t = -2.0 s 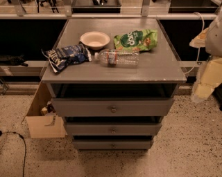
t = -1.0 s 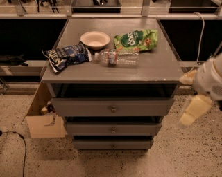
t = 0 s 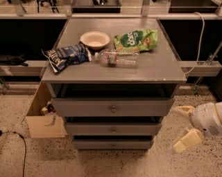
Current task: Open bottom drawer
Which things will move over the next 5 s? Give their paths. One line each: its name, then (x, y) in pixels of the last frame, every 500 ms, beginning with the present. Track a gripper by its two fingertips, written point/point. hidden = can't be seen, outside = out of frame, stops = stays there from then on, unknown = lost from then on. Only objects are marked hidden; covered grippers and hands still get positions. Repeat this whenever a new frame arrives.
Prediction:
robot gripper: (171, 110)/(173, 151) (173, 110)/(176, 152) (175, 109)/(180, 149) (172, 110)/(178, 151) (169, 112)/(177, 152) (162, 132)/(167, 164) (155, 152)/(158, 176) (153, 151)/(153, 176) (150, 150)/(145, 176) (152, 149)/(144, 175) (154, 147)/(142, 173)

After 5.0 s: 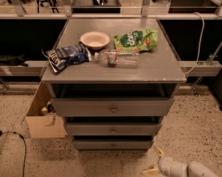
robot gripper: (154, 147)/(142, 173) (150, 146)/(138, 172) (142, 144)/(131, 170) (136, 141)/(125, 168) (135, 140)/(124, 166) (134, 138)/(122, 163) (133, 136)/(120, 158) (133, 136)/(121, 156) stops

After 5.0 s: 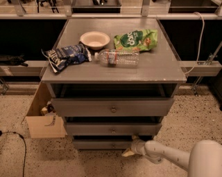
robot gripper: (132, 136)/(122, 155) (131, 136)/(121, 155) (131, 136)/(121, 157) (132, 137)/(123, 158) (132, 137)/(124, 151) (132, 137)/(126, 146) (132, 137)/(126, 146) (131, 138)/(127, 147) (131, 138)/(127, 147) (131, 140)/(127, 150) (131, 142)/(127, 151)

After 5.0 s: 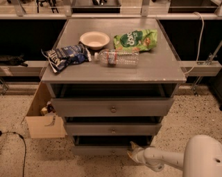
grey bottom drawer: (113, 146) (113, 148) (113, 148) (113, 151) (113, 152) (113, 152) (113, 153) (113, 153) (113, 152) (113, 154) (113, 155)
robot gripper: (131, 142)/(127, 151) (132, 145)/(128, 154) (132, 146)/(129, 155) (130, 150)/(127, 160) (130, 152)/(128, 163) (131, 154)/(128, 164) (131, 155)/(128, 165) (131, 155)/(128, 165) (130, 154)/(128, 164) (130, 157)/(129, 167) (131, 159)/(129, 169)

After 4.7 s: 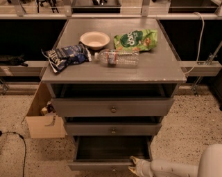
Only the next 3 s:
robot gripper: (130, 157)/(129, 167) (131, 160)/(129, 170) (131, 160)/(129, 170) (131, 160)/(129, 170) (131, 160)/(129, 170) (131, 159)/(129, 172) (133, 157)/(128, 176)

